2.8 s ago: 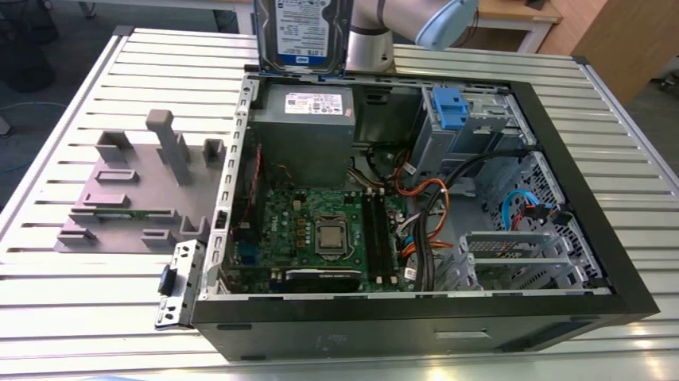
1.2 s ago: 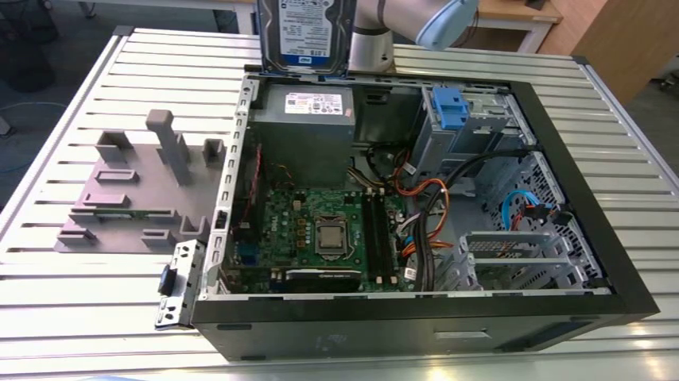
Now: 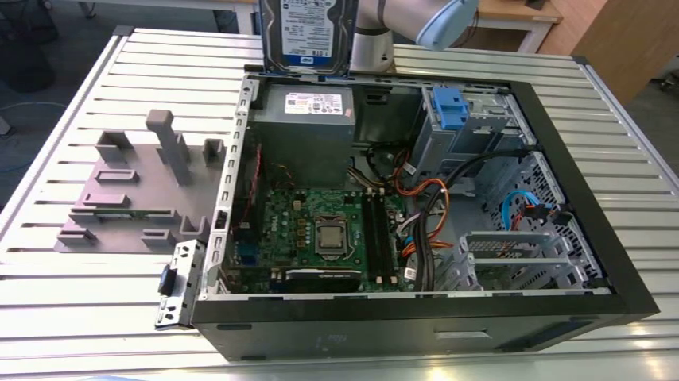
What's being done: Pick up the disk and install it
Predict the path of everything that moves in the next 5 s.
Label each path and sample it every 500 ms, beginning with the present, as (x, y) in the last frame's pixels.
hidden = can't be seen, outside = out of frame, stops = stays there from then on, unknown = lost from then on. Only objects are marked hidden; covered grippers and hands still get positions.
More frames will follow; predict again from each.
hard disk in blue caddy: (308, 23) (309, 23) (311, 24) (312, 24) (313, 26) (315, 27) (317, 28) (320, 28) (322, 28) stops

